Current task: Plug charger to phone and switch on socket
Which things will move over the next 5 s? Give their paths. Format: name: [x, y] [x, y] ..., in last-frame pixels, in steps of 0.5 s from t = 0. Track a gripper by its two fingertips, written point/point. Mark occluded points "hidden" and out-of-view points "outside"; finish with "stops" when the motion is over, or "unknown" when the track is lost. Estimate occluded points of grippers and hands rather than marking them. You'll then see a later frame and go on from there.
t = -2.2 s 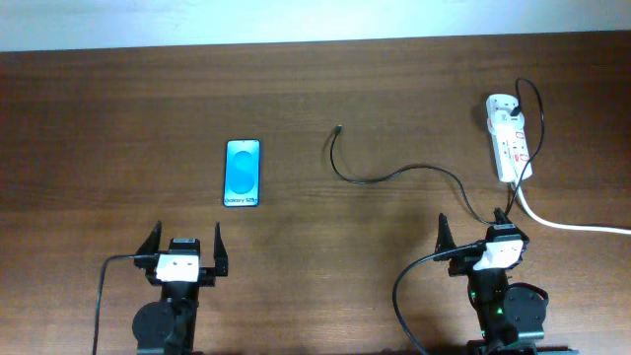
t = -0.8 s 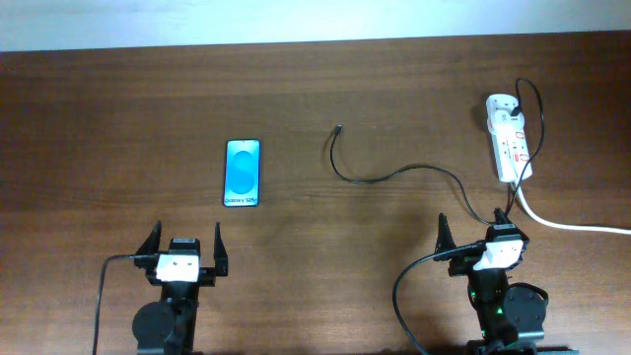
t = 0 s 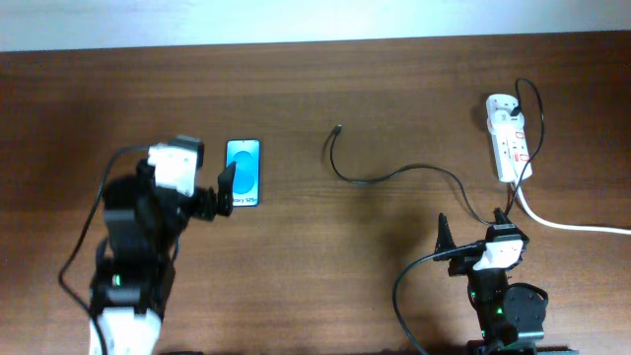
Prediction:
blue-screen Galaxy phone: [242, 173] [242, 173] [242, 173] [242, 173] [242, 173] [242, 173] [242, 173] [243, 175] [243, 173] [259, 156] [311, 146]
robot's left gripper: [178, 154]/[231, 166] [197, 122]/[242, 126] [229, 147]/[272, 146] [223, 169]/[265, 168] [223, 169]/[265, 168] [224, 170]/[265, 168] [225, 173]/[265, 171] [229, 177]/[261, 175] [227, 178]/[260, 176] [241, 164]/[270, 145] [308, 164]/[319, 129]

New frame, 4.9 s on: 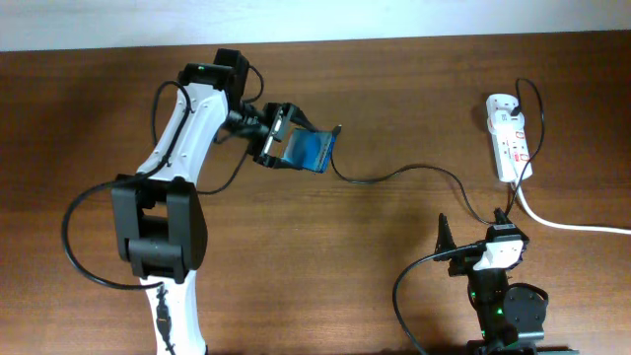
blue-screen Galaxy phone: [306, 149] [311, 137] [264, 153] [231, 144] [231, 128] [240, 132] [257, 132] [265, 135] [290, 125] [325, 105] [332, 85]
robot's left gripper: [302, 166]/[315, 131] [305, 152]/[310, 115] [247, 187]/[262, 157] [207, 130]/[241, 116] [214, 128]/[248, 114] [215, 128]/[248, 112] [256, 145]/[269, 112] [261, 153]/[276, 120] [261, 153]/[276, 120] [277, 121]/[305, 95] [306, 78]/[327, 54]
robot's right gripper: [442, 215]/[494, 210] [442, 215]/[494, 210] [442, 215]/[494, 210] [426, 217]/[474, 203] [393, 112]/[430, 111] [350, 118]/[383, 126] [278, 126]/[298, 135] [269, 132]/[279, 136] [271, 135]/[272, 135] [355, 78]/[356, 78] [342, 86]/[342, 86]

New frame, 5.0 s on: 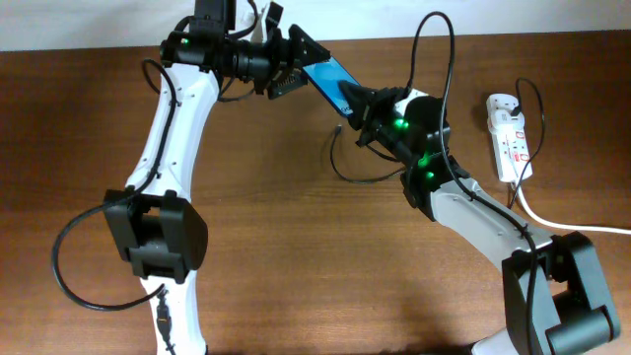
blue-screen Galaxy phone: [332, 85] [321, 86] [321, 82] [299, 83] [277, 85] [259, 83] [255, 83] [266, 77] [280, 69] [295, 61] [313, 53]
black charging cable: [454, 176] [454, 176] [454, 176] [454, 176] [454, 176] [454, 176] [454, 176] [447, 176] [440, 177] [431, 177] [420, 175]
robot's left gripper: [306, 78]/[327, 54] [321, 79]/[327, 67] [322, 75]/[324, 72] [308, 73]/[309, 71] [280, 73]/[281, 73] [260, 71]/[260, 70] [260, 72]/[260, 71] [260, 72]/[260, 71] [284, 78]/[285, 77] [301, 34]/[301, 34] [326, 46]/[326, 45]
robot's right gripper: [342, 86]/[342, 86] [325, 86]/[324, 87] [326, 86]/[326, 87] [318, 80]/[314, 109] [383, 121]/[403, 139] [326, 133]/[337, 142] [326, 132]/[334, 138] [358, 110]/[358, 111] [389, 167]/[389, 167] [323, 140]/[323, 140] [313, 135]/[313, 135]

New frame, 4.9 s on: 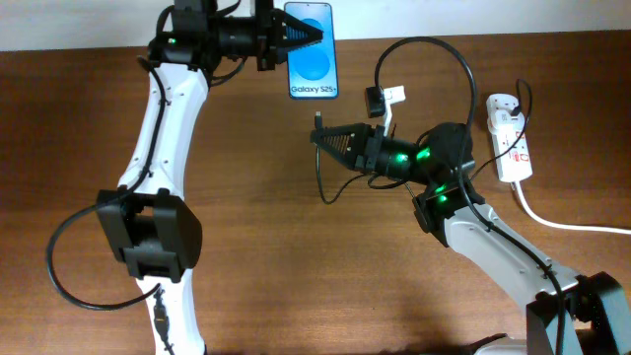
blue-screen Galaxy phone: [312, 50] [317, 65] [317, 64] [317, 60] [318, 59] [320, 60] [321, 61] [322, 62] [324, 64] [320, 65] [307, 101]
black charging cable: [420, 175] [420, 175] [420, 175] [420, 175] [420, 174] [421, 174] [421, 174] [422, 174] [422, 174] [421, 174] [419, 189]
robot's left gripper: [321, 36]/[321, 36] [325, 51]/[325, 50] [325, 50]/[325, 49] [327, 45]/[327, 44] [327, 45]/[327, 44] [332, 47]/[332, 46] [331, 47]/[332, 46] [332, 48]/[332, 47] [336, 52]/[336, 51] [333, 53]/[334, 52] [318, 82]/[319, 81]
robot's right gripper: [313, 136]/[313, 136] [313, 136]/[313, 136] [313, 136]/[313, 136] [313, 135]/[313, 135] [313, 136]/[313, 136] [314, 134]/[314, 135] [316, 134]/[316, 134] [319, 133]/[319, 133] [320, 133]/[320, 133] [323, 130]/[324, 132] [329, 151]/[332, 150]

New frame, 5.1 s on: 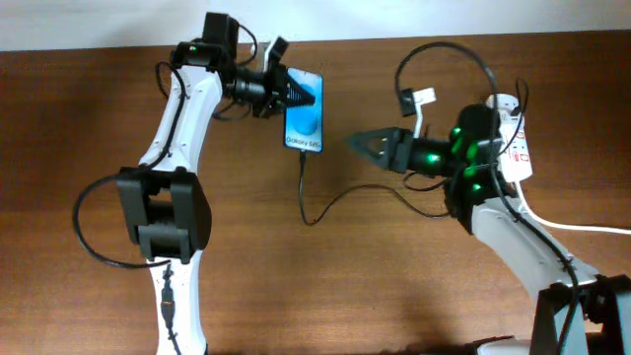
blue-screen Galaxy phone: [304, 109] [282, 134] [281, 145] [279, 156] stops
black charging cable: [419, 193] [411, 197] stops
robot's left gripper: [313, 99]/[313, 98] [285, 129]/[286, 129] [289, 145]/[290, 145] [273, 150]/[288, 146] [257, 148]/[280, 144] [232, 102]/[263, 98] [209, 85]/[259, 78] stops
robot's right gripper: [349, 141]/[351, 141] [377, 136]/[386, 137] [386, 137]/[396, 138] [386, 139]/[397, 140] [383, 140]/[400, 141] [398, 133]/[416, 134] [574, 113]/[594, 130] [560, 128]/[583, 152] [529, 132]/[555, 151] [522, 129]/[549, 148] [521, 131]/[546, 151]

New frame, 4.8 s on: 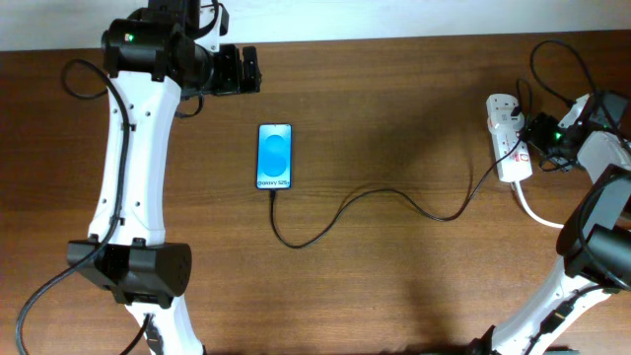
robot's left gripper: [209, 86]/[259, 79] [209, 86]/[259, 79] [209, 85]/[259, 78] [209, 86]/[259, 79] [209, 87]/[259, 79] [209, 86]/[259, 79] [209, 86]/[259, 79] [209, 86]/[259, 79] [209, 86]/[259, 79] [201, 73]/[253, 72] [189, 171]/[244, 188]
robot's right gripper: [521, 131]/[547, 150] [519, 132]/[545, 152] [516, 136]/[542, 156] [565, 100]/[603, 124] [500, 124]/[560, 129] [491, 113]/[553, 113] [440, 170]/[497, 154] [437, 212]/[489, 203] [434, 217]/[484, 209] stops

